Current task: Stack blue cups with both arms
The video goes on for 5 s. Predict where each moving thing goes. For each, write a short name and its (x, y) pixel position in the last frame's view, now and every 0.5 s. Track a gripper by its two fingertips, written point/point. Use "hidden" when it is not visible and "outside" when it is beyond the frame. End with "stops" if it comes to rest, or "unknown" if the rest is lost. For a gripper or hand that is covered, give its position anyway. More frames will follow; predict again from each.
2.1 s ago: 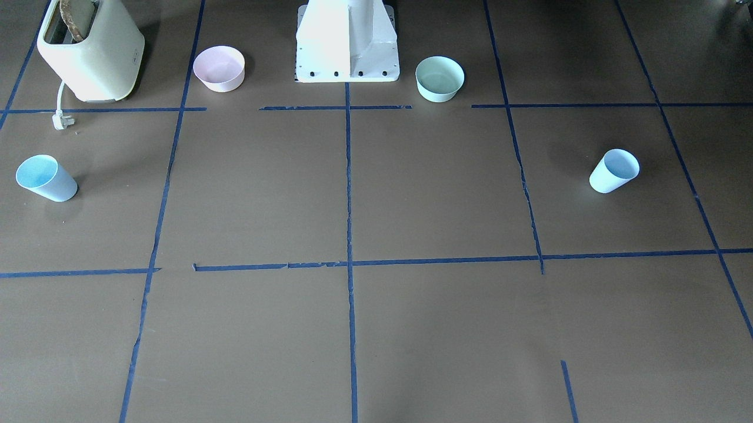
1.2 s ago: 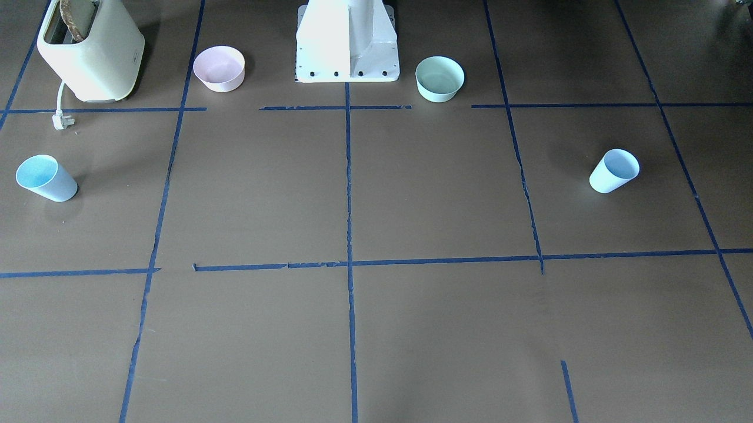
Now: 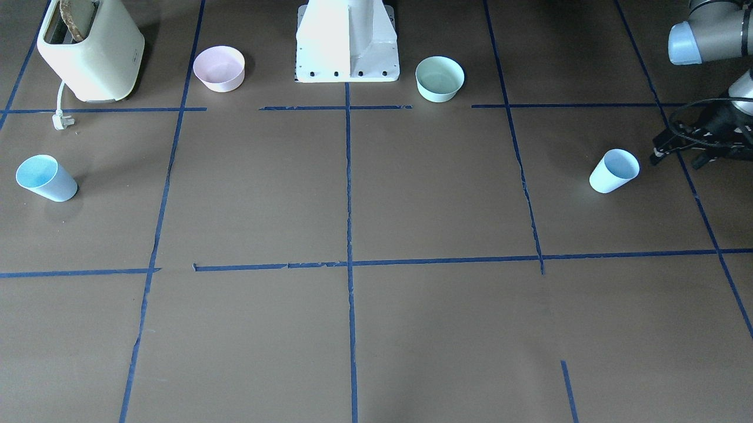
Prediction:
light blue cup: (614, 170) (613, 169) (611, 168) (589, 170) (548, 174) (465, 176) (376, 178) (344, 179) stops
robot's left gripper: (691, 167)/(652, 163) (649, 167)/(613, 166) (635, 169)/(615, 169) (617, 167)/(616, 167) (568, 176)/(567, 176) (446, 169)/(445, 169) (371, 174)/(369, 174) (359, 177)/(357, 177) (380, 172)/(346, 174) (469, 173)/(425, 169) (663, 180)/(614, 169)

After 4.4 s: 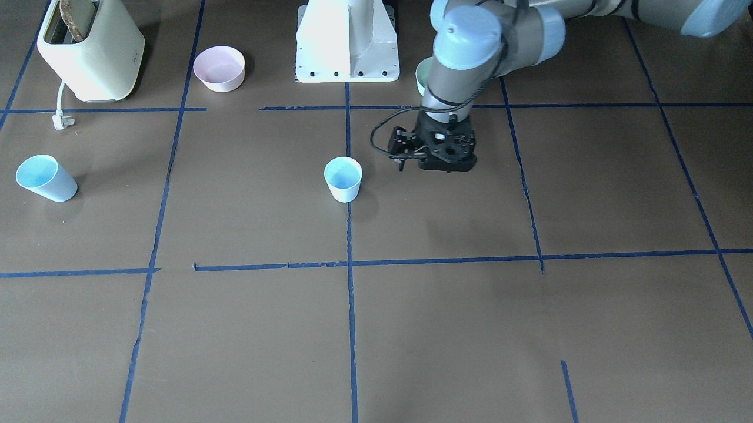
light blue cup: (46, 177) (46, 177) (46, 177) (46, 177) (46, 177) (49, 178) (60, 178) (71, 179) (168, 167) (283, 152) (329, 153)
robot's left gripper: (447, 171)/(404, 168) (626, 183)/(579, 172) outside/(739, 132) outside stops
robot's right gripper: outside outside outside outside (19, 170)/outside (40, 174)/outside (42, 183)/(23, 186) (54, 183)/(52, 183) (155, 184)/(153, 184) (285, 152)/(284, 152) (322, 144)/(320, 143)

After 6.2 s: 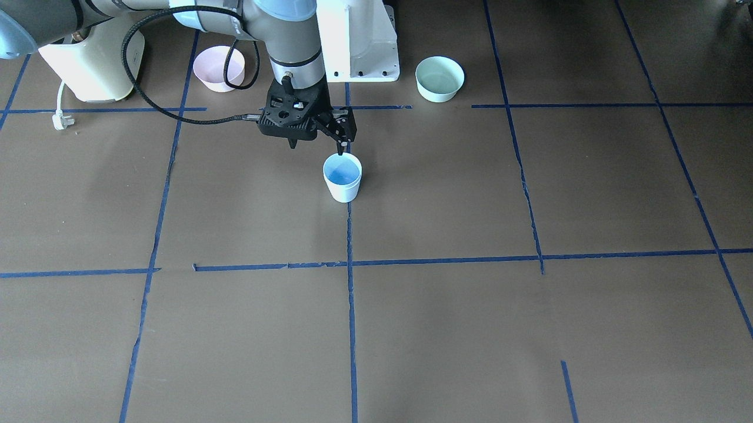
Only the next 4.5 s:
robot's right gripper: (337, 152)/(296, 146) (222, 192)/(172, 194) (11, 192)/outside outside outside outside outside outside stops

